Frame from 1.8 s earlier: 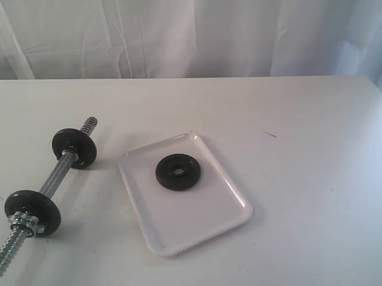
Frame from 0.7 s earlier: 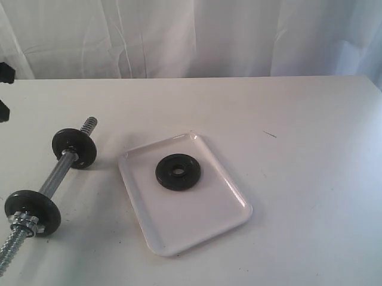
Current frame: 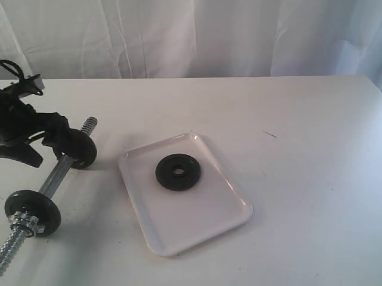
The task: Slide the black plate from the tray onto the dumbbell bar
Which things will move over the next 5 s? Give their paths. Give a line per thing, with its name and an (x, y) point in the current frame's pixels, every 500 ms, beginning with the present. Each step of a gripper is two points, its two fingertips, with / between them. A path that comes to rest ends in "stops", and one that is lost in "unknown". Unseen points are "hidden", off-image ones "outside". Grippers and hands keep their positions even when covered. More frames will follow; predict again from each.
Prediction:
chrome dumbbell with black plates: (50, 185) (50, 185) (51, 185) (57, 185) (53, 177) stops
robot's left gripper: (40, 167)/(82, 152) (56, 184)/(98, 178) (67, 183)/(87, 180) (78, 180)/(92, 179) (72, 152)/(85, 154) (68, 175)/(80, 178) (72, 167)/(84, 170) stops
robot's right gripper: outside outside outside outside outside outside outside outside (280, 107)/(280, 107) (159, 154)/(198, 128) (155, 165)/(191, 141)

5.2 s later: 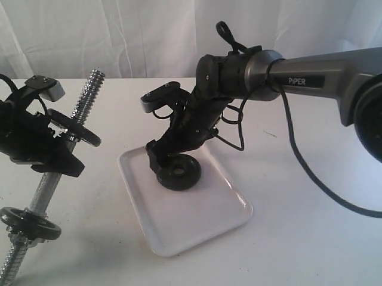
black weight plate: (178, 172) (178, 172) (178, 172) (178, 172) (178, 173) (182, 175) (187, 99) (169, 75) (143, 77) (141, 82) (136, 86)
chrome dumbbell with black plates: (50, 179) (50, 179) (50, 179) (50, 179) (50, 179) (49, 180) (48, 182) (56, 185) (63, 187) stops
robot's left gripper: (72, 164)/(83, 168) (72, 164)/(83, 168) (72, 164)/(83, 168) (72, 164)/(83, 168) (72, 164)/(83, 168) (70, 166)/(81, 171) (71, 168)/(81, 173) (84, 171)/(91, 180) (91, 173)/(98, 183) stops
robot's right gripper: (154, 170)/(190, 147) (157, 181)/(192, 158) (155, 184)/(190, 160) (158, 190)/(191, 162) (160, 190)/(192, 165) (157, 183)/(195, 162) (159, 94)/(198, 97) (143, 59)/(180, 77) (117, 55)/(156, 77) (113, 67)/(155, 86) (107, 70)/(150, 88)

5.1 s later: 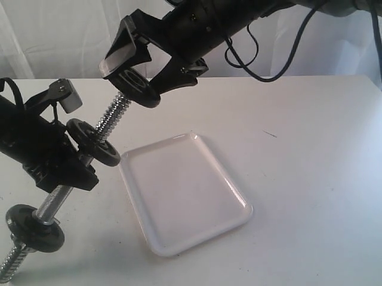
black weight plate: (135, 86) (134, 91) (129, 107) (129, 107) (128, 105) (108, 130) (91, 151) (91, 140) (87, 127) (78, 128) (72, 138)
chrome dumbbell with black plates: (63, 187) (63, 188) (63, 190) (63, 190) (63, 189) (60, 192) (47, 198) (56, 189) (71, 182) (76, 181) (80, 185)
robot's left gripper: (92, 173)/(98, 183) (91, 173)/(97, 183) (92, 173)/(98, 183) (92, 173)/(98, 183) (92, 173)/(98, 183) (91, 174)/(97, 185) (72, 185)/(76, 198) (75, 162)/(88, 168) (83, 161)/(98, 158) (80, 163)/(96, 155) (80, 174)/(95, 163)
robot's right gripper: (102, 72)/(146, 90) (103, 78)/(146, 94) (100, 93)/(142, 108) (100, 93)/(142, 108) (98, 91)/(138, 105) (88, 77)/(132, 97) (76, 49)/(122, 70) (121, 79)/(163, 73) (146, 92)/(187, 80) (146, 92)/(189, 82) (145, 91)/(190, 82)

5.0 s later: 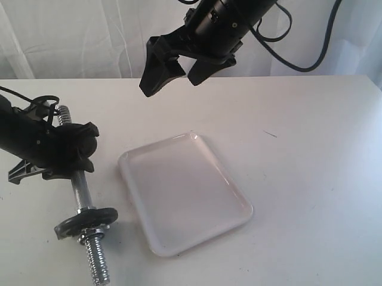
black weight plate: (72, 138) (74, 143) (75, 148) (76, 151) (76, 151) (76, 151) (78, 151) (88, 148) (98, 145) stops
chrome dumbbell with black plates: (80, 185) (80, 188) (81, 191) (81, 193) (81, 193) (81, 193) (84, 192) (96, 186) (107, 182) stops
robot's left gripper: (80, 174)/(95, 163) (81, 181)/(96, 169) (80, 182)/(95, 170) (81, 185)/(96, 172) (81, 185)/(96, 173) (81, 185)/(96, 173) (81, 185)/(96, 173) (80, 176)/(101, 158) (90, 168)/(92, 166) stops
robot's right gripper: (145, 91)/(190, 82) (145, 91)/(190, 82) (145, 90)/(190, 83) (145, 90)/(190, 83) (145, 90)/(190, 83) (145, 90)/(190, 83) (145, 90)/(190, 83) (145, 90)/(190, 83) (147, 91)/(192, 83) (160, 94)/(199, 84) (192, 90)/(192, 90)

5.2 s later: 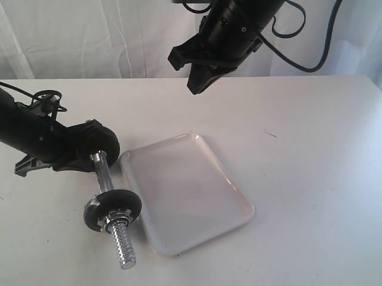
robot's left gripper: (91, 168)/(92, 166) (66, 121)/(69, 120) outside outside outside outside outside outside stops
robot's right gripper: (193, 90)/(193, 90) (206, 92)/(206, 92) (271, 97)/(272, 97) (345, 140)/(346, 140) (358, 141)/(358, 141) (358, 142)/(358, 142) (358, 142)/(358, 142) (358, 142)/(358, 142) (373, 121)/(373, 121) outside outside

